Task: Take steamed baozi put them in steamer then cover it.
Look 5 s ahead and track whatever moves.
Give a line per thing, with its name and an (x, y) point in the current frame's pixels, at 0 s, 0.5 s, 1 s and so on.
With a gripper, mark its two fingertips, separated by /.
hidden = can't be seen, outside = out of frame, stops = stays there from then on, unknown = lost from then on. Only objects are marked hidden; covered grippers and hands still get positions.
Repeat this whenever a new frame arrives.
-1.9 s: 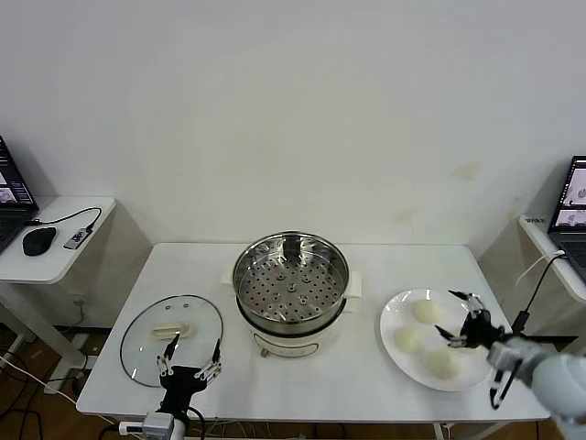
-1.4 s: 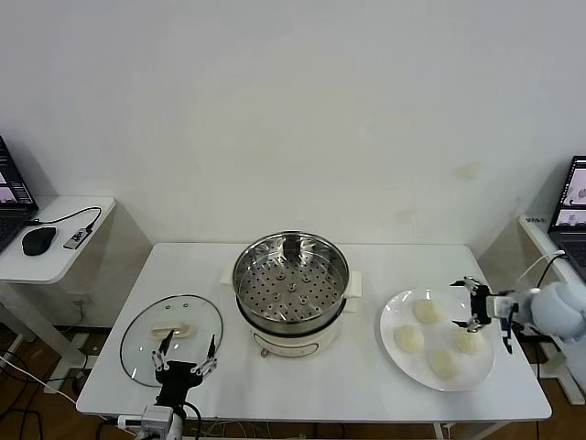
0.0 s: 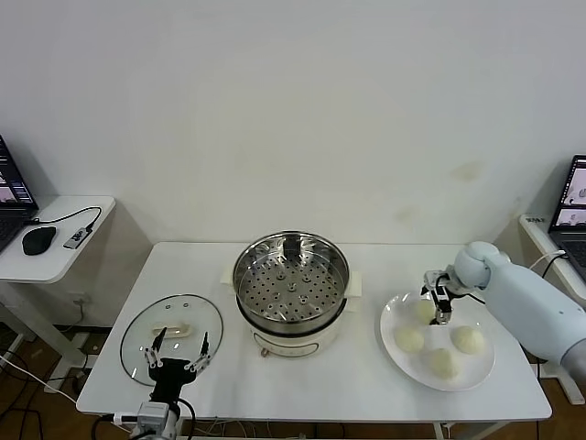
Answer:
white baozi: (427, 312) (425, 305) (419, 279) (371, 228) (312, 232) (287, 251) (285, 260) stops
robot's left gripper: (167, 327)/(208, 332) (166, 327)/(207, 332) (172, 331)/(212, 335) (170, 333)/(210, 335) (161, 331)/(202, 331) (159, 328)/(200, 329) (158, 328)/(199, 328) stops
robot's right gripper: (425, 298)/(432, 324) (428, 298)/(434, 319) (412, 253)/(419, 274) (343, 213)/(355, 235) (287, 233)/(306, 249) (277, 251)/(299, 260) (275, 253)/(304, 263) (302, 222)/(327, 245) (381, 240)/(395, 274) (415, 289)/(425, 324) (424, 314)/(434, 348)

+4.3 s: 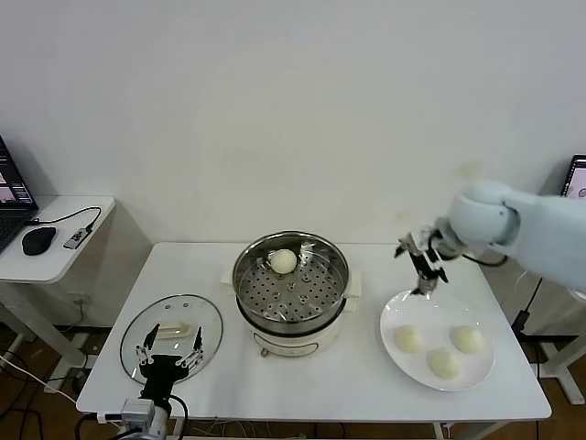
white baozi: (409, 339) (409, 339) (409, 339) (409, 339) (408, 338) (392, 308) (369, 260) (312, 264) (268, 279) (260, 288) (260, 288)
robot's right gripper: (407, 273)/(419, 308) (422, 305)/(432, 340) (422, 320)/(431, 353) (410, 324)/(417, 354) (407, 328)/(413, 352) (410, 299)/(415, 322) (359, 241)/(363, 266) (291, 253)/(294, 277) (266, 275)/(268, 298) (266, 264)/(269, 296) (334, 245)/(346, 278)

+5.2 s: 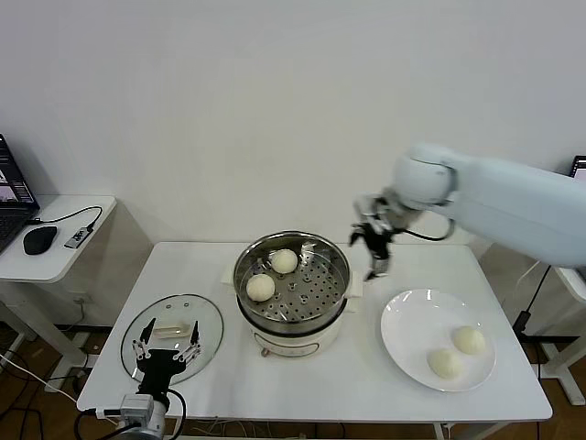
white baozi: (444, 363) (444, 363) (444, 363) (444, 363) (444, 355) (442, 333) (427, 309) (353, 272) (302, 275) (290, 294) (292, 303)
robot's right gripper: (372, 255)/(386, 289) (442, 314)/(456, 351) (460, 345)/(474, 382) (448, 345)/(460, 381) (445, 349)/(454, 378) (447, 343)/(454, 367) (427, 275)/(433, 298) (343, 240)/(354, 262) (286, 272)/(304, 290) (282, 291)/(304, 303) (285, 299)/(310, 309)

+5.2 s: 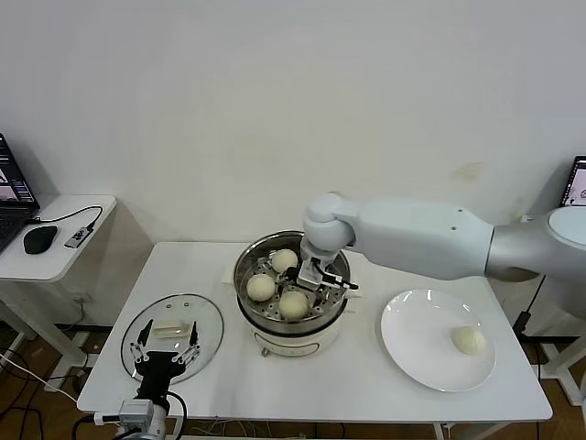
white baozi: (468, 340) (468, 340) (468, 340) (468, 340) (468, 340) (468, 340) (466, 339) (447, 301) (404, 266) (334, 249) (310, 270)
robot's right gripper: (283, 294)/(316, 307) (314, 250)/(341, 275) (397, 252)/(409, 285) (452, 299)/(462, 334) (472, 322)/(482, 356) (474, 326)/(481, 359) (471, 330)/(476, 354) (459, 303)/(462, 326) (401, 234)/(402, 258) (333, 233)/(333, 257) (317, 262)/(317, 285)

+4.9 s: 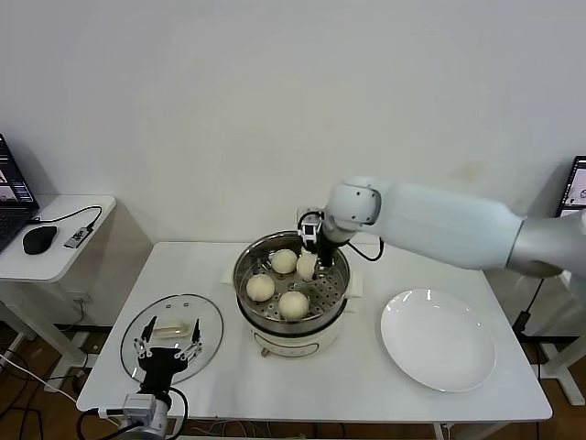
white baozi: (309, 266) (313, 277) stops
glass lid with cream handle: (172, 340) (172, 340) (172, 340) (172, 340) (172, 340) (172, 340) (172, 340) (172, 340) (172, 340) (172, 340) (162, 334)
robot's left gripper: (157, 316)/(199, 319) (157, 317)/(199, 320) (157, 317)/(199, 320) (158, 317)/(199, 320) (156, 318)/(197, 320) (138, 321)/(178, 331) (135, 320)/(156, 342) (148, 309)/(159, 333) (156, 301)/(164, 324) (163, 295)/(170, 316) (164, 305)/(166, 312)
robot's right gripper: (316, 258)/(317, 281) (321, 267)/(321, 289) (322, 258)/(322, 288) (330, 243)/(327, 277) (348, 223)/(329, 255) (430, 242)/(394, 260) (533, 294)/(486, 296) (558, 323)/(508, 320) (569, 332)/(517, 329) (564, 338)/(513, 334) (555, 339)/(505, 336)

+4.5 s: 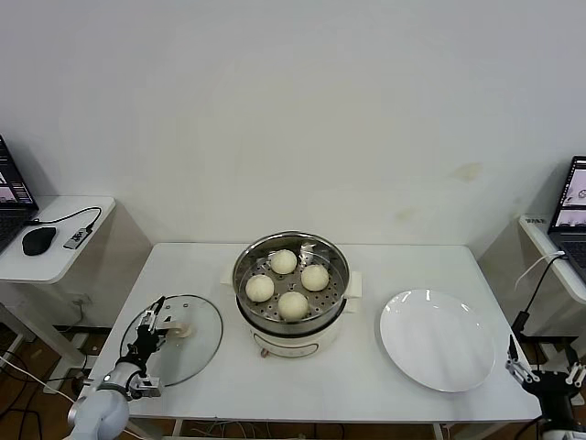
glass lid with cream handle: (172, 340) (162, 334) (152, 328) (161, 307) (185, 276) (235, 266) (271, 269) (289, 273) stops
robot's left gripper: (163, 295)/(170, 316) (164, 305)/(166, 312) (151, 301)/(152, 303) (130, 261)/(132, 264) (169, 233)/(170, 235) (231, 226)/(232, 229) (267, 230)/(267, 233) (285, 233)/(286, 235) (288, 237)/(288, 240) (290, 238)/(290, 242) (282, 230)/(287, 249)
robot's right gripper: (564, 338)/(513, 334) (555, 339)/(505, 336) (547, 337)/(498, 335) (531, 337)/(483, 337) (512, 340)/(467, 341) (497, 344)/(453, 346) (491, 345)/(447, 347) (488, 346)/(446, 348) (486, 346)/(443, 349) (483, 347)/(440, 350) (480, 347)/(438, 350)

